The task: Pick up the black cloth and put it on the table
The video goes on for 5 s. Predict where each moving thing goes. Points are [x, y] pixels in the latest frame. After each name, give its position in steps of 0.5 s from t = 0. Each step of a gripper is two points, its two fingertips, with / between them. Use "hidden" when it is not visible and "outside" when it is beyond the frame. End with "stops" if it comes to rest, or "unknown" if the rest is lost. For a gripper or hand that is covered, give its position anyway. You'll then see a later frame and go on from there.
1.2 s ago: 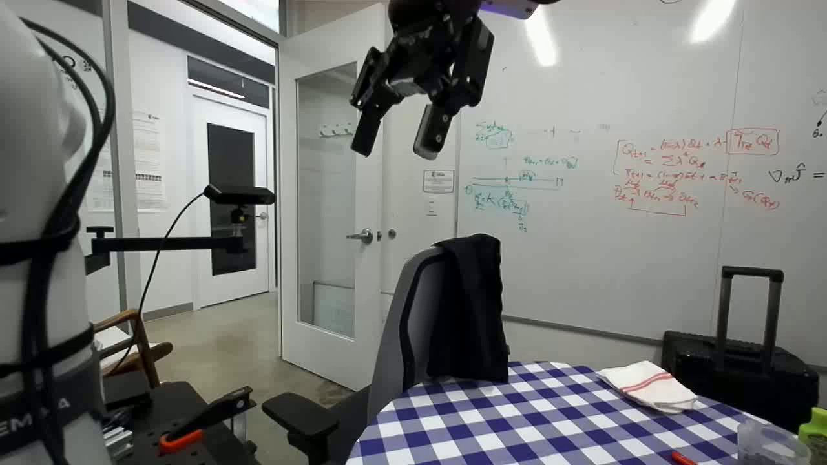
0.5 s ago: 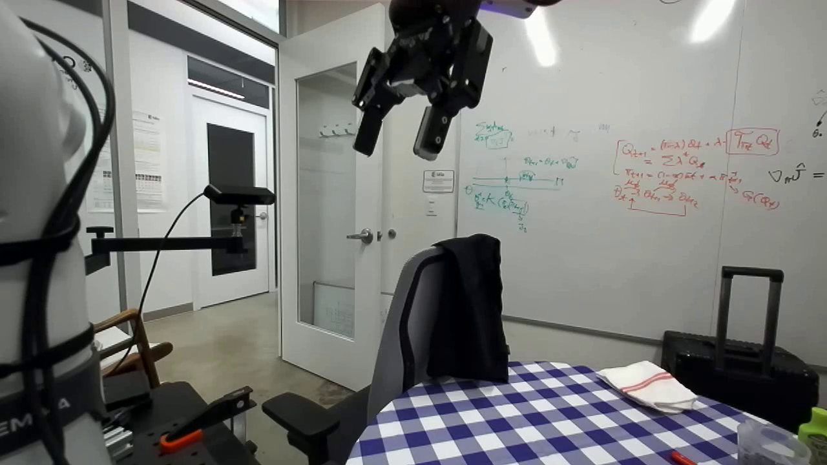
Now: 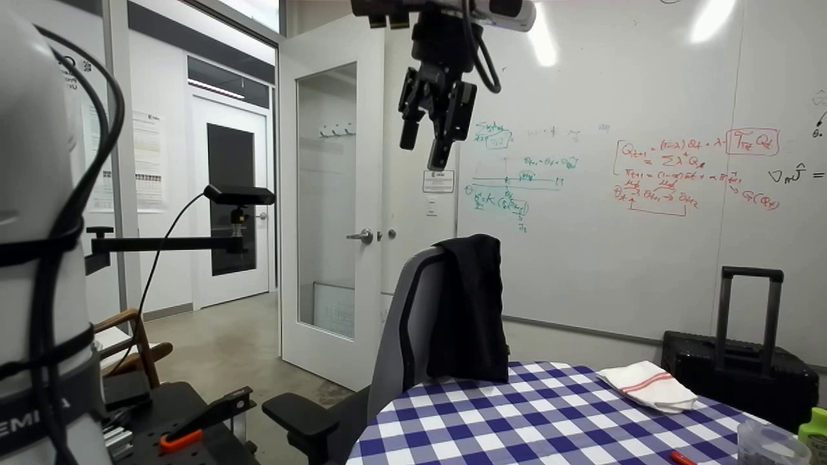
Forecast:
gripper: [437, 171]/[409, 152] [460, 171]/[436, 155] [467, 185]/[448, 171] [479, 198]/[470, 181] [481, 199]/[473, 181] [474, 219]/[479, 200] [490, 248]/[506, 228] [460, 242]/[481, 225] [435, 246]/[455, 230] [438, 252]/[456, 237] [450, 246]/[457, 240]

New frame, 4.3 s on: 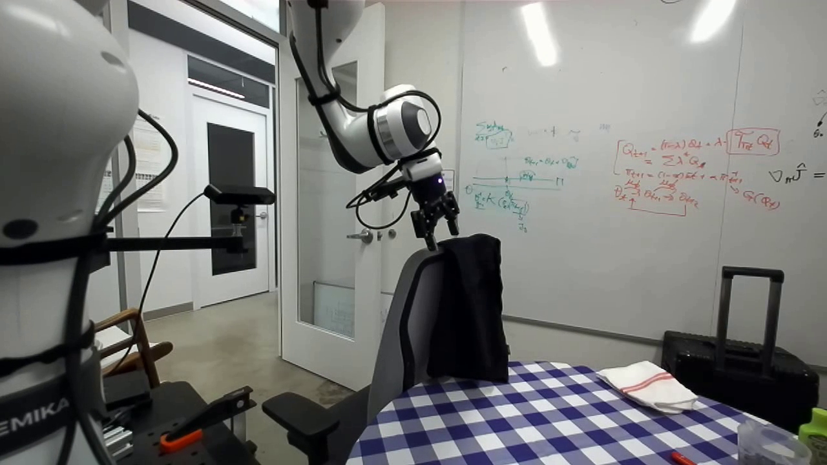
black cloth: [468, 310] [469, 309] [470, 309] [489, 274] [510, 235] [531, 195] [538, 211] [544, 231] [546, 301] [564, 364] [594, 410]
gripper: [436, 251]/[455, 235] [447, 249]/[457, 240] [457, 240]/[458, 239] [485, 193]/[486, 192] [512, 141]/[513, 140] [548, 102]/[549, 101] [574, 89]/[575, 88] [561, 137]/[562, 136] [547, 215]/[548, 214] [586, 276]/[588, 275] [622, 316]/[642, 307]

